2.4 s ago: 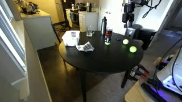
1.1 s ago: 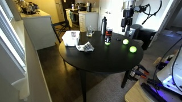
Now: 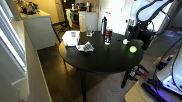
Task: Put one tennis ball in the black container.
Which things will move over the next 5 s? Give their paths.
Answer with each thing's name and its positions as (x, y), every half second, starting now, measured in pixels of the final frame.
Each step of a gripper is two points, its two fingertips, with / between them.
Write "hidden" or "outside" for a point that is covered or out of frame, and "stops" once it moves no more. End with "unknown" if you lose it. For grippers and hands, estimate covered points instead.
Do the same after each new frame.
gripper: (131, 40)/(129, 44) (131, 40)/(129, 44) (130, 40)/(128, 44) (132, 41)/(130, 45) (132, 46)/(131, 50) (133, 47)/(132, 51) (133, 46)/(133, 50) (133, 47)/(133, 51) (135, 49)/(135, 53) (135, 50)/(136, 53) (134, 49)/(134, 52)

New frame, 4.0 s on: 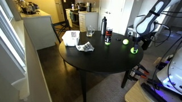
yellow-green tennis ball: (134, 50) (133, 49) (131, 47) (128, 42) (124, 36) (122, 32) (121, 31) (121, 27) (118, 26) (114, 25) (111, 25)
gripper: (135, 49)/(135, 53) (135, 50)/(136, 53) (134, 49)/(134, 52) (128, 40)/(129, 43) (125, 34)/(124, 37) (122, 32)/(121, 35) (122, 32)/(121, 35) (121, 27)/(120, 29) (118, 22)/(116, 24) (115, 24)/(112, 26) (112, 25)/(110, 27)

